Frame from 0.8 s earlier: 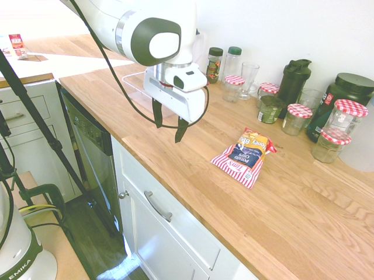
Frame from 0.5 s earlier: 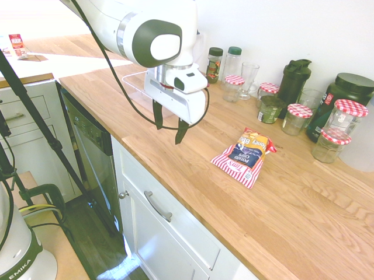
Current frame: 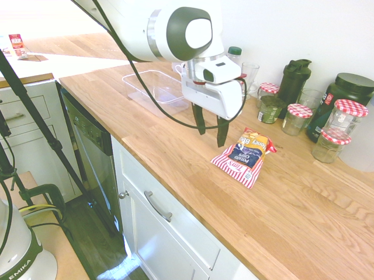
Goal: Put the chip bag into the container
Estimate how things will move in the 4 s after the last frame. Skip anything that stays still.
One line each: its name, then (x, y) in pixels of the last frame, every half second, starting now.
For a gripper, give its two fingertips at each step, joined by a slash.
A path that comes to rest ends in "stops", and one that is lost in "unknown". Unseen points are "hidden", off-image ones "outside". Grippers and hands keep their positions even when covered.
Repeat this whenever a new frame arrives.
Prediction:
potato chip bag: (244, 157) (244, 157) (245, 159) (242, 151) (237, 137) (231, 123) (211, 109) (182, 95) (161, 85)
gripper: (222, 143)/(205, 132) (239, 152)/(223, 144) (248, 158)/(232, 151) (247, 158)/(231, 151) (243, 157)/(235, 154) (235, 132)/(233, 131) (182, 78)/(182, 78) (163, 76)/(163, 76) (158, 85)/(158, 85)

